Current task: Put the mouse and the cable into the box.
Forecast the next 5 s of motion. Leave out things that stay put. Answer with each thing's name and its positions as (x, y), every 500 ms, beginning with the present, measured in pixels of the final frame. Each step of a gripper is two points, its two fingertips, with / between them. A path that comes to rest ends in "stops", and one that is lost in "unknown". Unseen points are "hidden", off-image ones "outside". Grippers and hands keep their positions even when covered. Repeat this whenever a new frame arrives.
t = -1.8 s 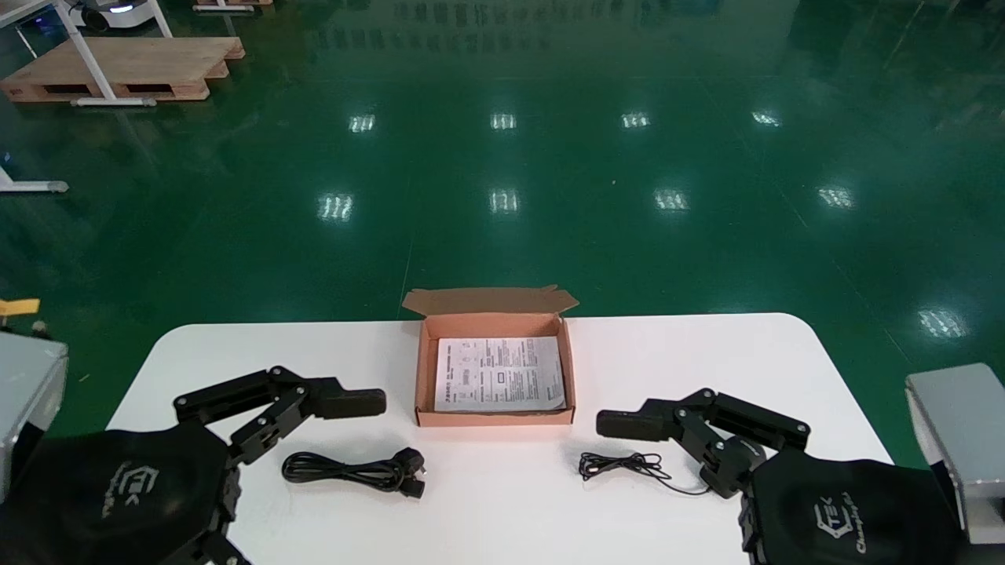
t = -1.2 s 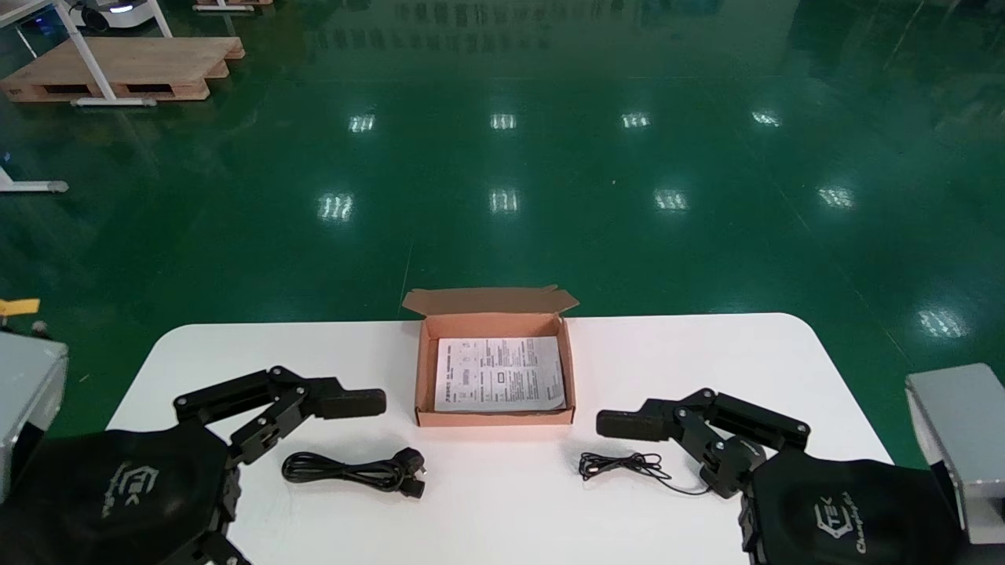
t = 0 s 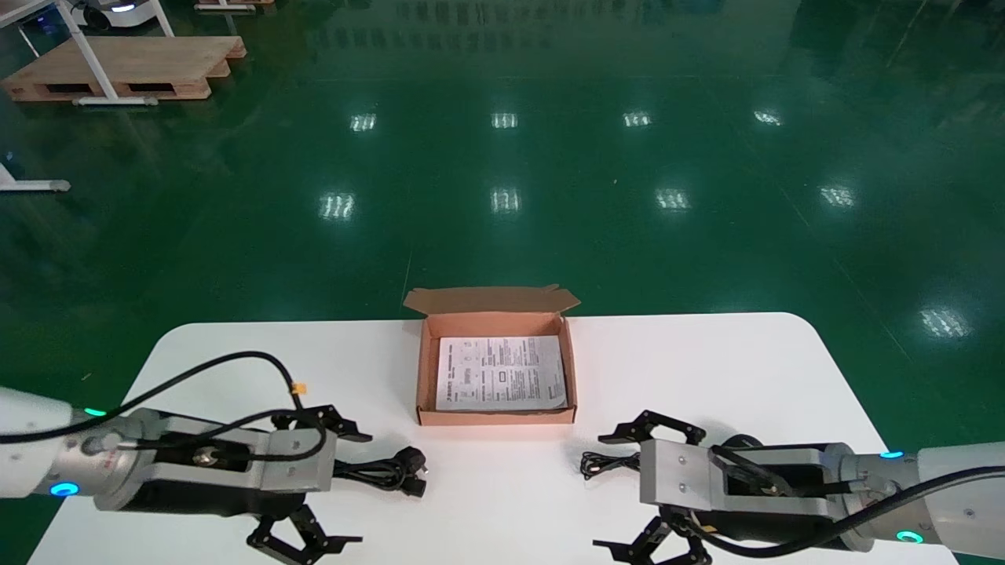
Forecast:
bundled black power cable: (356, 472) (356, 472) (356, 472) (356, 472) (356, 472) (356, 472) (356, 472) (357, 471) (359, 470) (397, 429) (459, 362)
black wired mouse: (743, 463) (743, 463) (743, 463) (743, 463) (743, 463) (743, 463) (743, 463) (743, 463) (743, 463) (736, 391) (723, 270)
robot's left gripper: (348, 521)/(362, 445) (343, 505)/(362, 442) (341, 504)/(362, 444) (341, 504)/(362, 445) (341, 503)/(362, 444) (341, 504)/(362, 445) (343, 501)/(362, 447) (349, 492)/(361, 456) (354, 481)/(359, 468) (351, 444)/(353, 435) (420, 334)/(421, 326)
robot's right gripper: (590, 517)/(595, 434) (595, 521)/(599, 439) (600, 535)/(603, 452) (604, 520)/(610, 454) (613, 496)/(619, 438) (621, 496)/(627, 439) (619, 493)/(624, 440) (616, 483)/(619, 448) (616, 472)/(617, 460) (645, 430)/(646, 424) (738, 239)/(740, 234)

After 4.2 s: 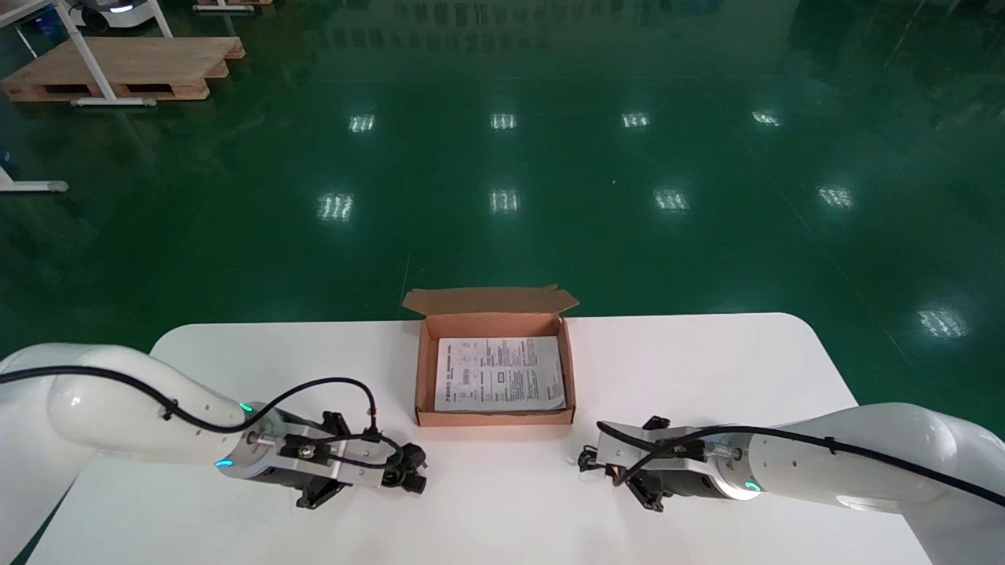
bundled black power cable: (360, 469) (422, 402) (484, 335) (486, 332) (487, 346) (493, 363) (498, 381) stops
black wired mouse: (743, 463) (731, 342) (718, 222) (751, 278) (741, 289) (749, 293) (765, 301) (715, 257) (638, 290) (555, 343) (471, 395)
robot's left gripper: (355, 479)/(358, 469) (358, 390)/(360, 382) (467, 331)/(468, 323) (467, 335)/(469, 328) (480, 347)/(482, 341) (495, 360)/(498, 353) (490, 362)/(495, 350) (361, 296)/(365, 263) (268, 264)/(267, 214) stops
robot's right gripper: (616, 470)/(617, 462) (687, 360)/(689, 355) (748, 187)/(751, 182) (747, 176)/(750, 170) (747, 175)/(750, 170) (747, 176)/(750, 171) (746, 176)/(749, 171) (723, 184)/(725, 179) (615, 204)/(616, 199) (476, 259)/(476, 254) (488, 318)/(488, 313)

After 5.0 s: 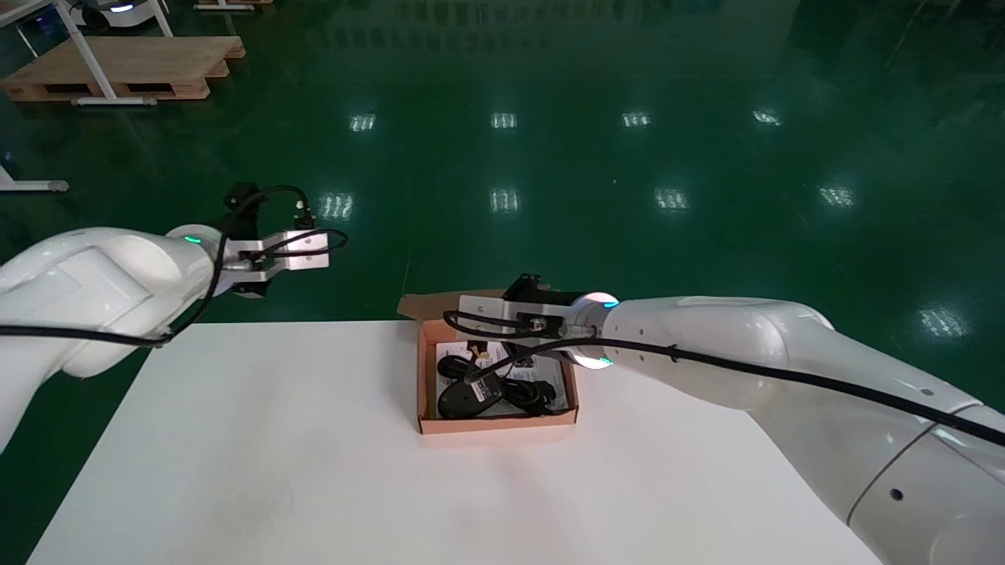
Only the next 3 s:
robot's left gripper: (264, 268)/(263, 212) (263, 269)/(262, 214) (280, 353)/(270, 300) (339, 454)/(320, 402) (399, 497)/(378, 436) (403, 525)/(393, 425) outside/(353, 427)
robot's right gripper: (488, 318)/(488, 313) (500, 328)/(501, 319) (498, 384)/(505, 359) (492, 436)/(514, 387) (511, 465)/(539, 395) (573, 535)/(589, 420) outside/(619, 450)

